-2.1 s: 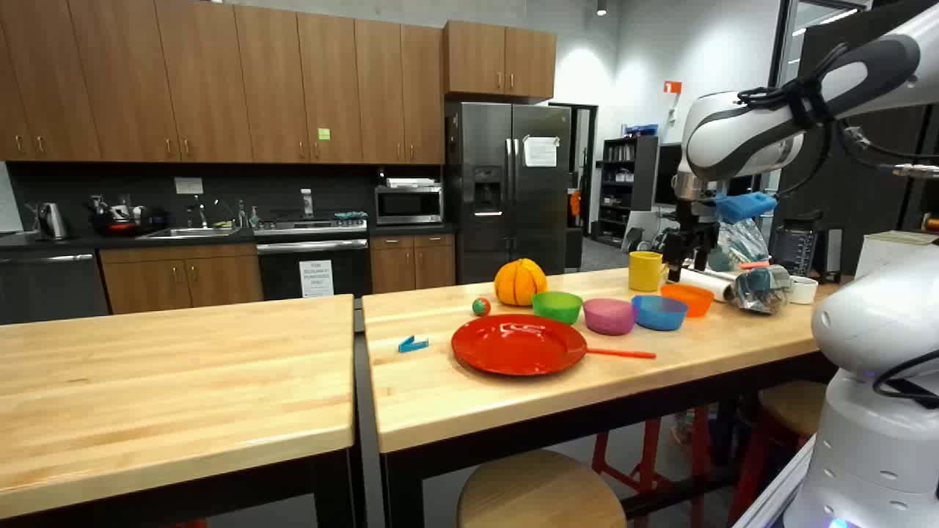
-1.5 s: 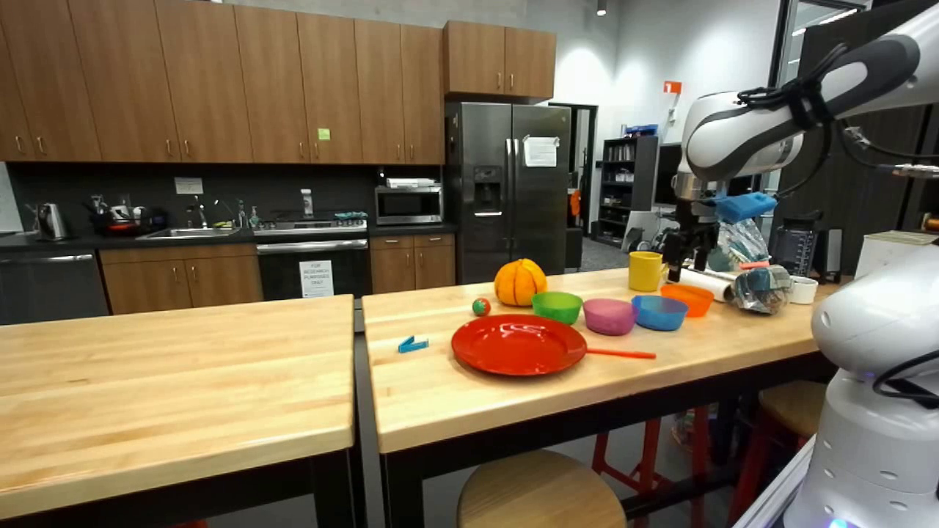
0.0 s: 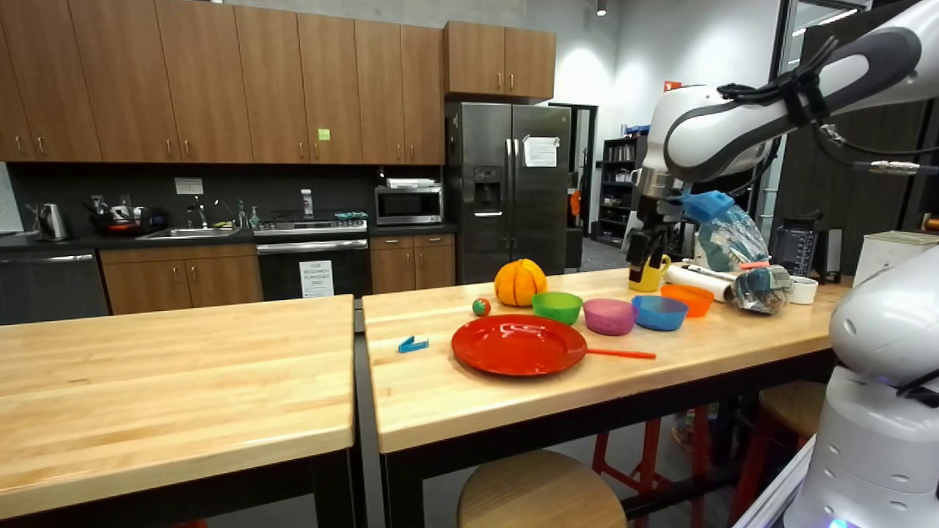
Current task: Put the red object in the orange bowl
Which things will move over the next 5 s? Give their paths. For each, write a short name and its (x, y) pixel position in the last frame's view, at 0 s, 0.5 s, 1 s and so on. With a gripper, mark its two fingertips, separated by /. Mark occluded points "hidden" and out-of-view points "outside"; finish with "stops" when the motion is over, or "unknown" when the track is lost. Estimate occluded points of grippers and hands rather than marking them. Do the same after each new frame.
gripper: (653, 269)/(635, 282) (648, 269)/(631, 283) (648, 269)/(631, 283) (642, 269)/(626, 283) (610, 269)/(594, 284) (578, 268)/(561, 283) (550, 272)/(532, 287) (523, 280)/(503, 294) (508, 278)/(487, 292) stops

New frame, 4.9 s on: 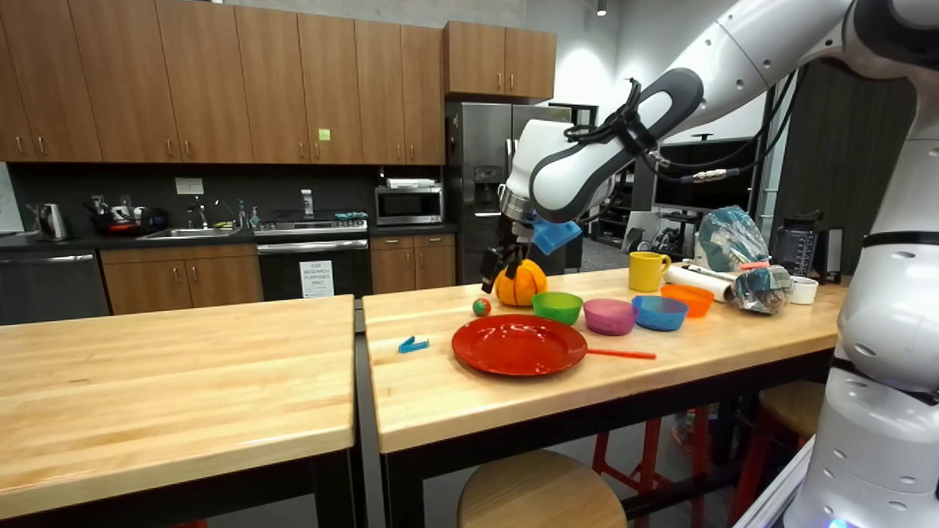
red toy strawberry: (481, 307) (481, 307) (481, 307) (481, 307) (480, 306) (476, 303) (465, 278) (496, 268) (526, 267) (540, 272) (551, 270)
gripper: (508, 279)/(487, 292) (505, 283)/(484, 296) (495, 292)/(474, 306) (495, 295)/(473, 309) (489, 307)/(476, 315) (486, 304)/(473, 311) (473, 282)/(461, 287) (504, 261)/(492, 265) (537, 270)/(525, 274) (549, 275)/(536, 278) (559, 273)/(544, 276)

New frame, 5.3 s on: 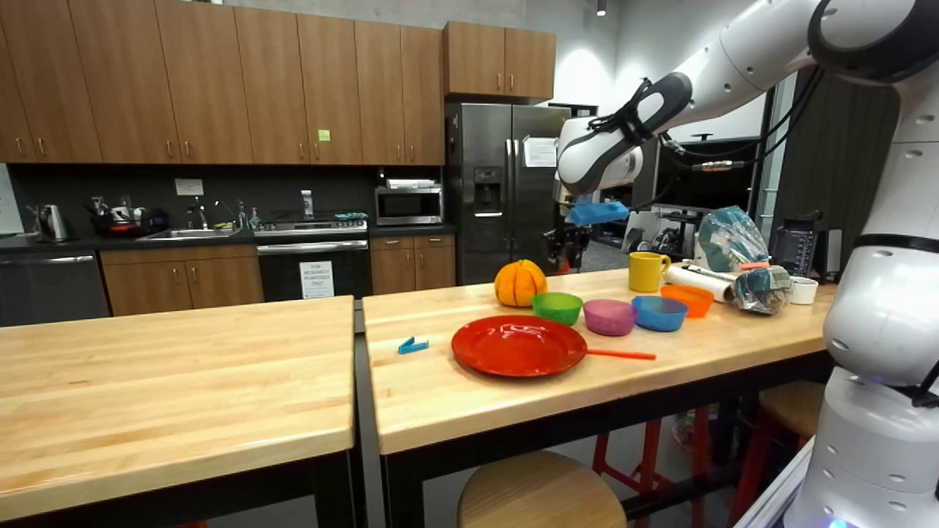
red toy strawberry: (562, 267) (580, 265) (571, 265) (565, 265) (568, 265) (570, 264) (594, 259) (620, 257) (643, 260) (664, 265) (677, 276)
gripper: (570, 267)/(556, 271) (592, 266)/(577, 270) (582, 265)/(567, 270) (572, 265)/(556, 269) (572, 265)/(557, 269) (575, 265)/(559, 269) (602, 257)/(586, 260) (630, 256)/(613, 258) (655, 259)/(637, 261) (676, 265)/(657, 268) (692, 279)/(672, 282)

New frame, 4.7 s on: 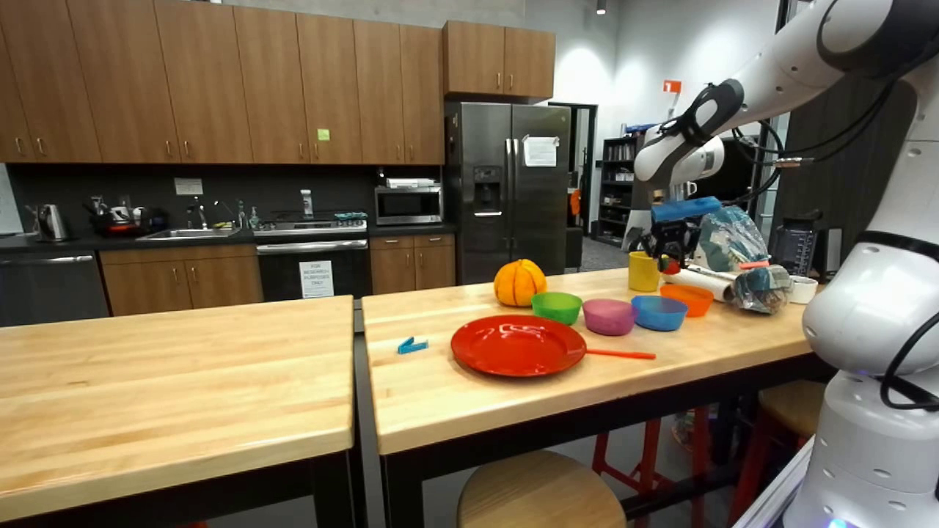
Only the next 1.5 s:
gripper: (682, 268)/(663, 271) (693, 283)/(673, 286) (691, 286)/(663, 290) (688, 273)/(653, 278)

